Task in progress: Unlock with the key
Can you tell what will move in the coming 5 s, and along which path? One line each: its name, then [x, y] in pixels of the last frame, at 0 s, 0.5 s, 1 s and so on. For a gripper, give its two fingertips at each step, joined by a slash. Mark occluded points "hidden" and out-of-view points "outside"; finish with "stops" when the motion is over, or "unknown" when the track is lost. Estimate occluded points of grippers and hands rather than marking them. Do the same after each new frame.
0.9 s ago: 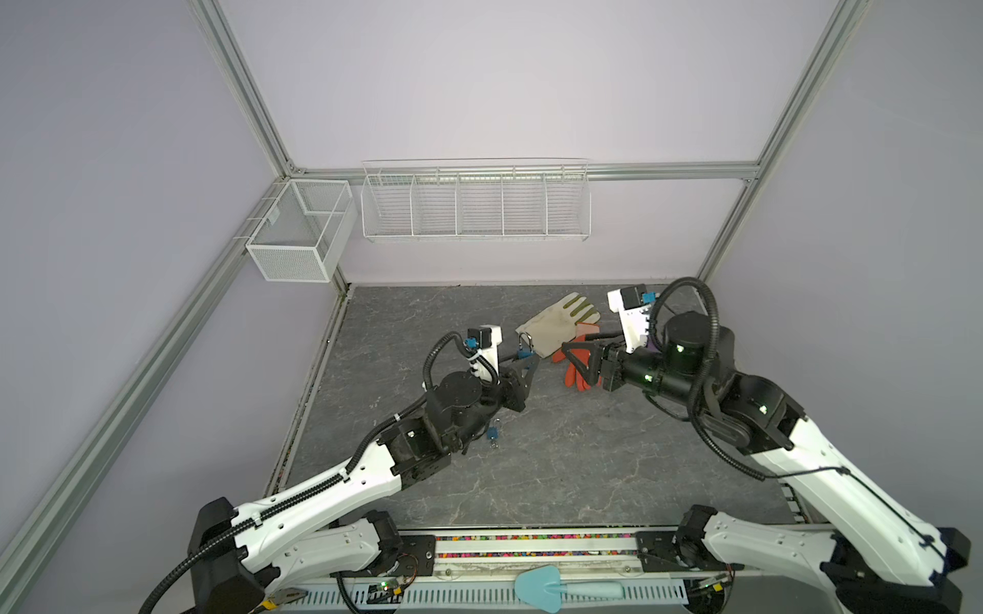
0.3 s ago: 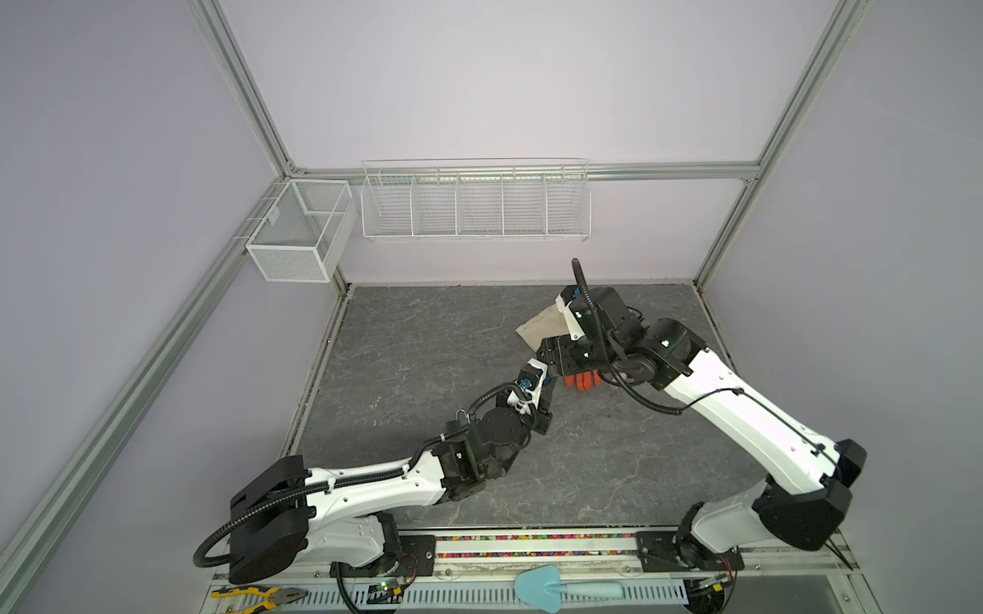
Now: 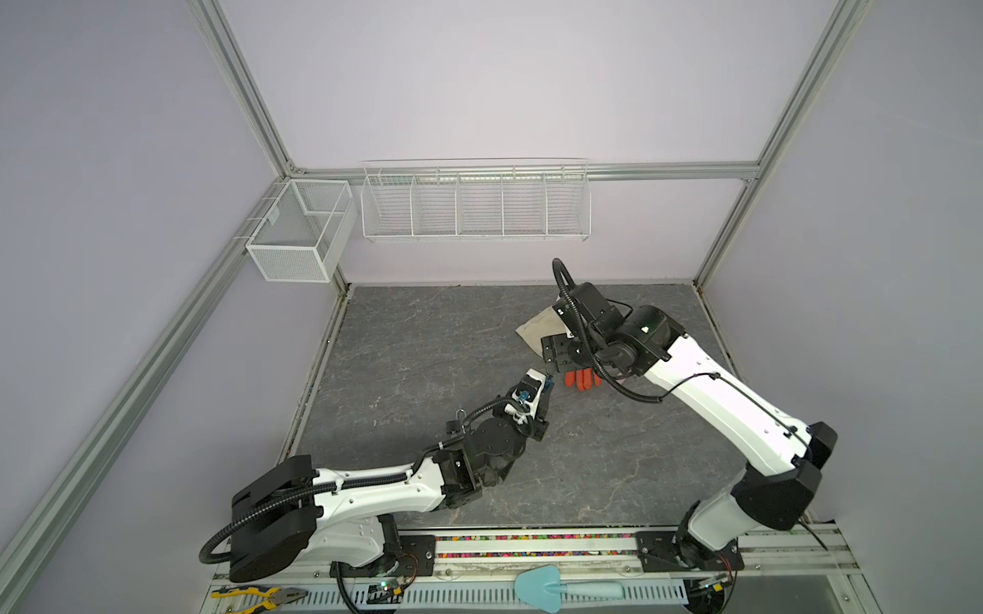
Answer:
large blue padlock with key: [547, 385] [543, 389] [545, 391] [548, 391] [550, 390] hidden hidden [550, 447] stops
robot's left gripper: [534, 375]/[550, 383] [534, 385]/[548, 395] [539, 386]/[553, 397] [538, 389]/[553, 400] [536, 386]/[551, 395] [554, 427]/[569, 429] [547, 447]/[561, 447] [509, 402]/[549, 395] [350, 385]/[389, 368] [362, 374]/[401, 363] unknown
robot's right gripper: [546, 354]/[583, 348] [556, 370]/[594, 359] [549, 368]/[586, 354] [559, 376]/[595, 361] [576, 381]/[614, 369] [603, 396]/[641, 398] [617, 393]/[654, 403] [643, 373]/[680, 384] [662, 374]/[696, 383] [642, 368]/[675, 370] unknown

